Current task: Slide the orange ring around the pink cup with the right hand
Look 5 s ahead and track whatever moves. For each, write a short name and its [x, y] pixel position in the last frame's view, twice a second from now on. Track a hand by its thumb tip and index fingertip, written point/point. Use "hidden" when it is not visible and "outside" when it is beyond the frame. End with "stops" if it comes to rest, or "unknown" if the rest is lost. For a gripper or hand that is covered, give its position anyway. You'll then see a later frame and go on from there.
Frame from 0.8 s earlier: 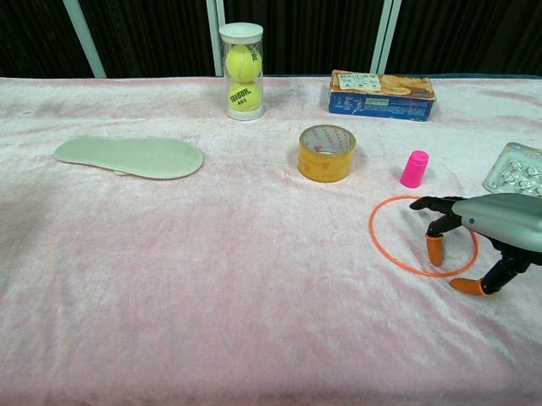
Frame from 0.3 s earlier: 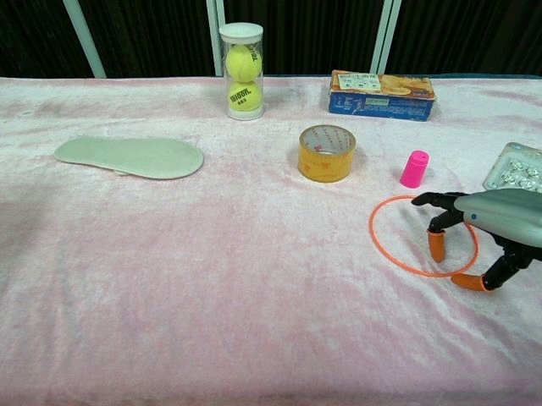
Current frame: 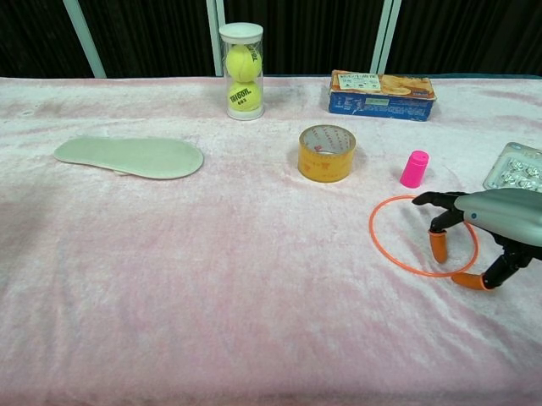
orange ring: [423, 236] [423, 236] [423, 236] [423, 236] [422, 236] [419, 236] [416, 234] [421, 220] [435, 192] [449, 155] [443, 156]
right robot hand: [452, 277]/[442, 261] [450, 276]/[445, 266] [447, 278]/[444, 268] [445, 279]/[442, 270] [444, 278]/[443, 271] [442, 277]/[442, 271] [441, 276]/[441, 271] [448, 264]/[448, 258] [463, 234]/[462, 229] [473, 191]/[472, 186] [463, 187]/[463, 183]

